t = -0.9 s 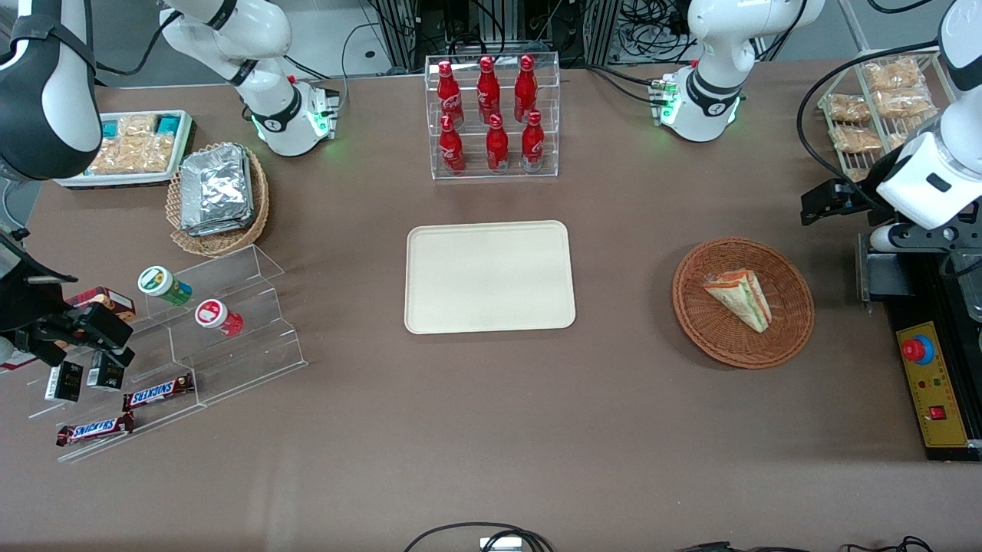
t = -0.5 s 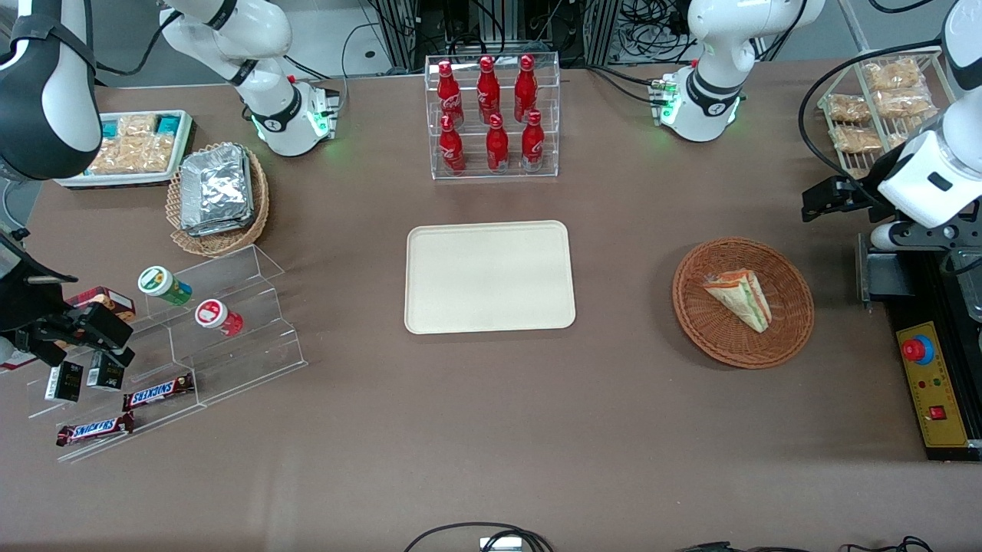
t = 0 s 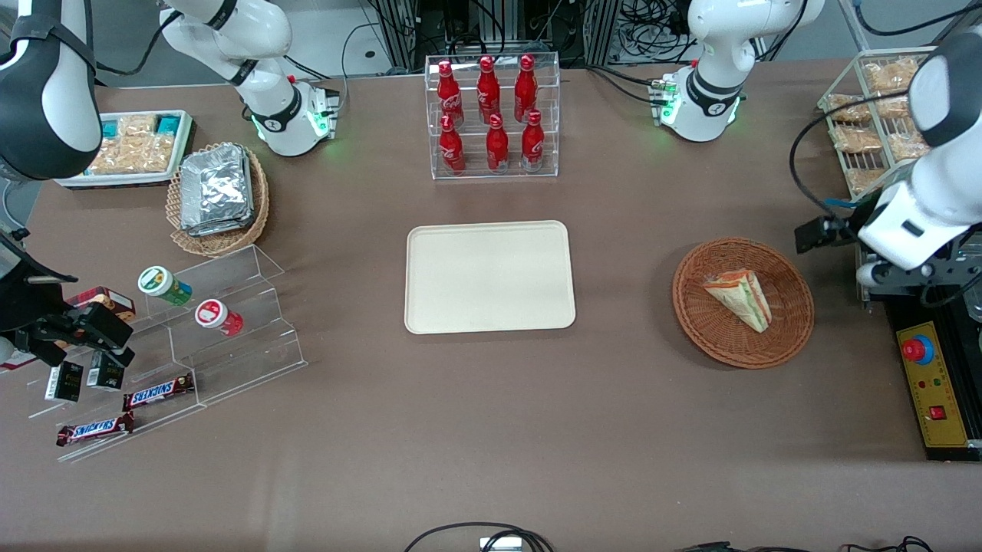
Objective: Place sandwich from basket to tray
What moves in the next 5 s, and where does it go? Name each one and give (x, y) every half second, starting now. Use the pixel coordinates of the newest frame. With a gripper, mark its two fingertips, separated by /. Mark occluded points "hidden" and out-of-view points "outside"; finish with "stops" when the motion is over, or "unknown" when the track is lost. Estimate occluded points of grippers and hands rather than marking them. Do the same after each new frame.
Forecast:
wrapped triangular sandwich: (741, 296) (741, 296) (741, 296) (741, 296) (741, 296) (741, 296) (741, 296) (730, 292) (677, 289) (608, 274) (570, 266)
gripper: (802, 247)/(860, 244) (774, 279)/(819, 266) (752, 290)/(789, 266) (738, 298)/(770, 273) (727, 300)/(756, 275) (728, 298)/(746, 281) (734, 293)/(742, 286) (734, 280)/(742, 275) (672, 274)/(681, 271) (594, 249)/(604, 249) (553, 243)/(562, 243)

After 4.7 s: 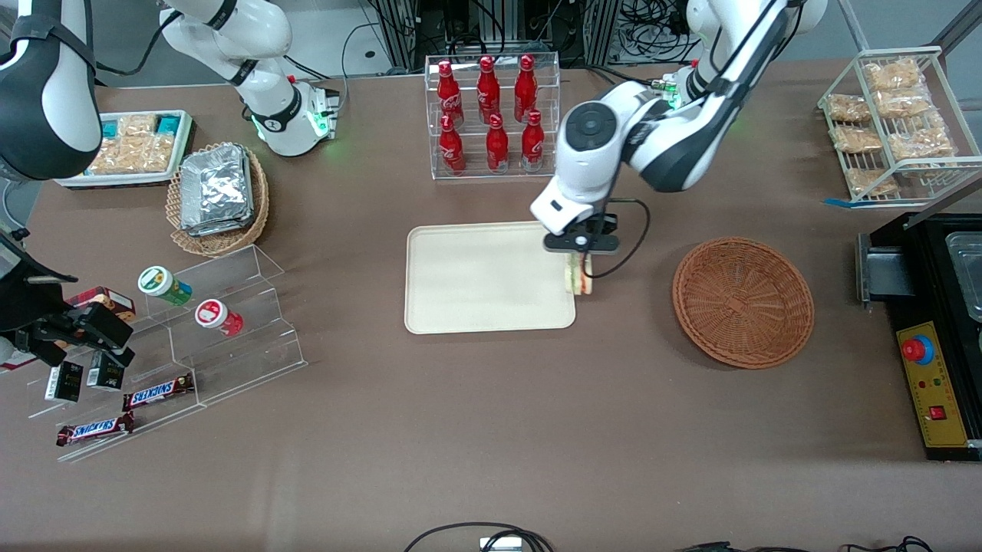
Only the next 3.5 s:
wrapped triangular sandwich: (578, 265) (563, 266) (547, 268) (538, 268) stops
gripper: (573, 242)/(582, 242) (542, 248)/(550, 248) (533, 254)/(541, 254) (524, 253)/(548, 253) (511, 262)/(551, 259) (561, 302)/(605, 287) (624, 314)/(669, 292) (704, 296)/(756, 280)

